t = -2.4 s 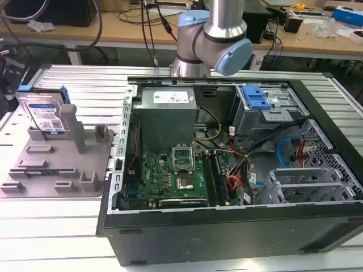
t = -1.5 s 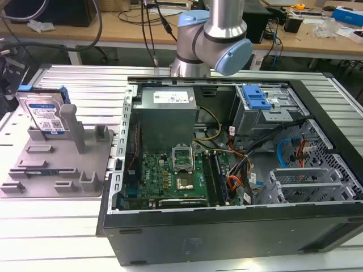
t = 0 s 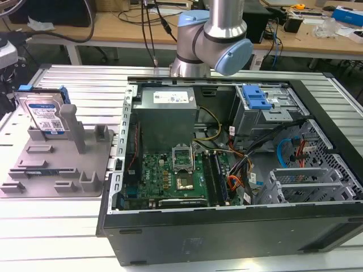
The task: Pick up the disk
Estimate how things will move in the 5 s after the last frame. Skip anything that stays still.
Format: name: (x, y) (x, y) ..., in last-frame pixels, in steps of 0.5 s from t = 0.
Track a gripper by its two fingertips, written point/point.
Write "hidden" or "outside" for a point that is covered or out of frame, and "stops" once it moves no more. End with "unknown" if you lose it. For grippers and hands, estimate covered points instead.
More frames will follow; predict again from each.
black two-finger gripper: (5, 113)/(14, 109) (3, 114)/(15, 109) (0, 114)/(21, 106) (0, 115)/(23, 105) (0, 116)/(22, 105) (1, 117)/(21, 105) (2, 117)/(20, 104) (3, 118)/(19, 104) stops

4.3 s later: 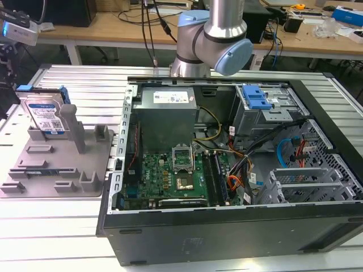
black two-finger gripper: (5, 118)/(19, 103) (5, 117)/(19, 102) (6, 113)/(19, 99) (7, 108)/(19, 94) (11, 100)/(22, 88) (13, 95)/(24, 84) (15, 93)/(24, 83) stops

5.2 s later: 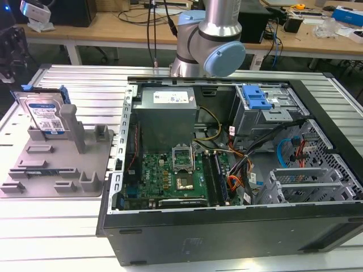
black two-finger gripper: (18, 94)/(27, 84) (19, 94)/(28, 85) (21, 96)/(30, 86) (22, 97)/(31, 88) (24, 100)/(32, 90) (25, 101)/(33, 92) (26, 103)/(33, 93) (26, 104)/(33, 95) (27, 105)/(33, 96) stops

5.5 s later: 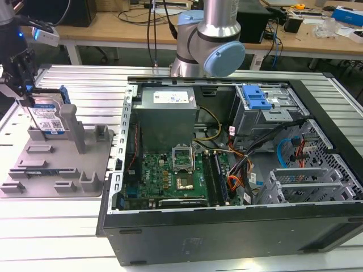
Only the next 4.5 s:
hard disk in blue caddy: (48, 112) (48, 112) (47, 112) (46, 110) (44, 105) (39, 96) (34, 86) (29, 73) (23, 60) (19, 49)
black two-finger gripper: (29, 107)/(32, 100) (29, 107)/(32, 100) (29, 106)/(32, 100) (28, 104)/(31, 98) (25, 99)/(28, 93) (20, 89)/(22, 83) (16, 83)/(19, 78) outside outside outside

